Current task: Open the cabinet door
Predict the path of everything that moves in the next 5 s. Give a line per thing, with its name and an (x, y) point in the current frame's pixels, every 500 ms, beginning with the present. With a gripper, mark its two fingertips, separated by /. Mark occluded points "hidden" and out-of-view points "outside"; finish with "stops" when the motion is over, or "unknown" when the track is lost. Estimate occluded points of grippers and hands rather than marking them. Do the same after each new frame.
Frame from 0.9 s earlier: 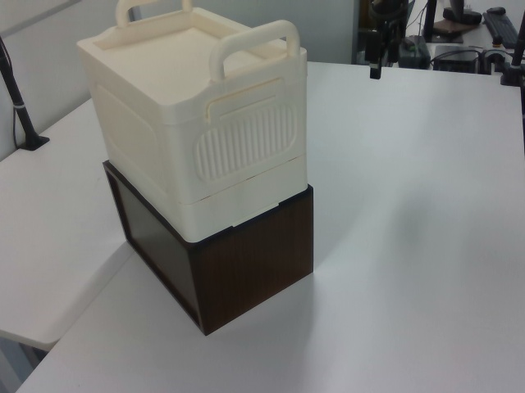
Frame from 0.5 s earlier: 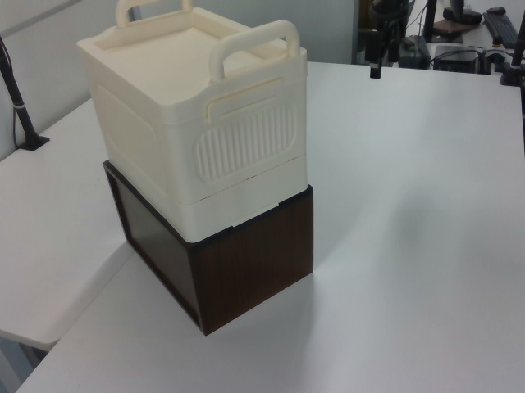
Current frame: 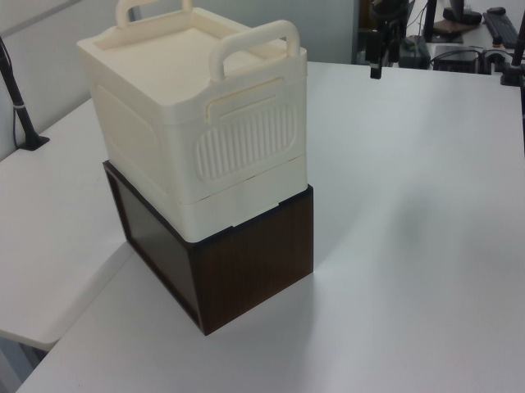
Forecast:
gripper: (393, 63)/(376, 78) (377, 56)/(372, 69) (326, 61)/(333, 77) (300, 85)/(314, 103) (296, 99)/(308, 111) (297, 110)/(301, 115) (295, 109)/(301, 115) (295, 108)/(302, 115) (295, 109)/(302, 116) (295, 113)/(301, 119) (295, 113)/(298, 116)

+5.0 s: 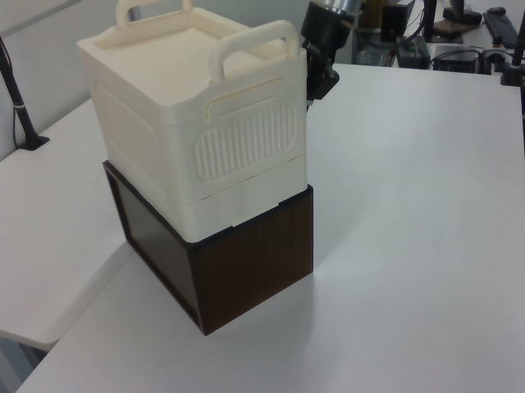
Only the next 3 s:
cream plastic cabinet door: hidden (264, 85) (268, 68) (251, 58) (246, 56) stops
gripper: (295, 113)/(298, 116) (322, 96)/(325, 99) (365, 39)/(371, 47) (385, 14)/(388, 25) (364, 35)/(359, 48) (376, 55)/(364, 70) (398, 42)/(383, 56)

